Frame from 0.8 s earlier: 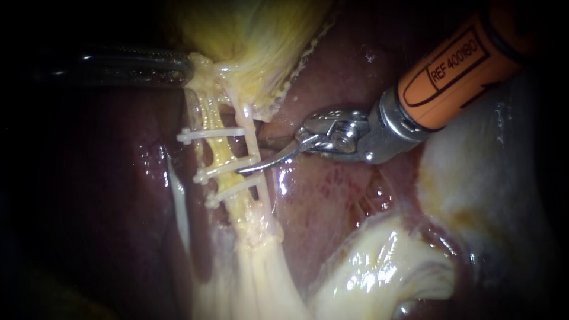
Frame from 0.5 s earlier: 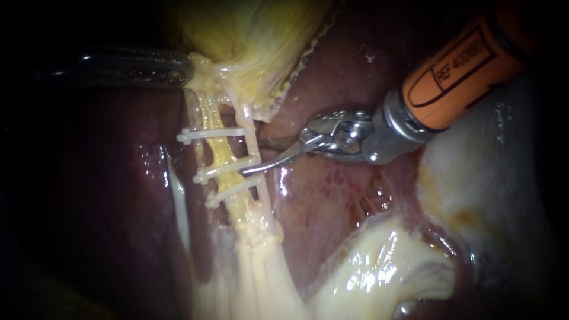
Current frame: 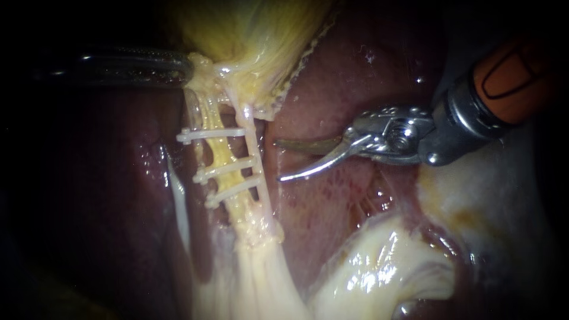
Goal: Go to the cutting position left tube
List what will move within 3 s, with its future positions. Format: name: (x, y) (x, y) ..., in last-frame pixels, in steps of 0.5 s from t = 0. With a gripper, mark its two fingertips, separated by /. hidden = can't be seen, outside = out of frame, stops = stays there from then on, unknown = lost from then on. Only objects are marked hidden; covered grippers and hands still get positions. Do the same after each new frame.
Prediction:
white surgical clip: (212, 134) (212, 134) (212, 134) (205, 135) (196, 137) (187, 131) (183, 123)
white surgical clip: (223, 169) (223, 169) (228, 168) (220, 172) (211, 177) (200, 175) (196, 172)
white surgical clip: (234, 191) (234, 191) (236, 189) (231, 192) (223, 194) (216, 191) (213, 188)
yellowish duct tube: (222, 161) (222, 161) (224, 160) (218, 162) (208, 164) (198, 163) (196, 160)
right gripper: (279, 180)/(273, 143) (241, 186)/(239, 149) (244, 170)/(244, 136) (209, 176)/(204, 144) (176, 181)/(172, 151) (154, 173)/(156, 140) (145, 163)/(147, 128)

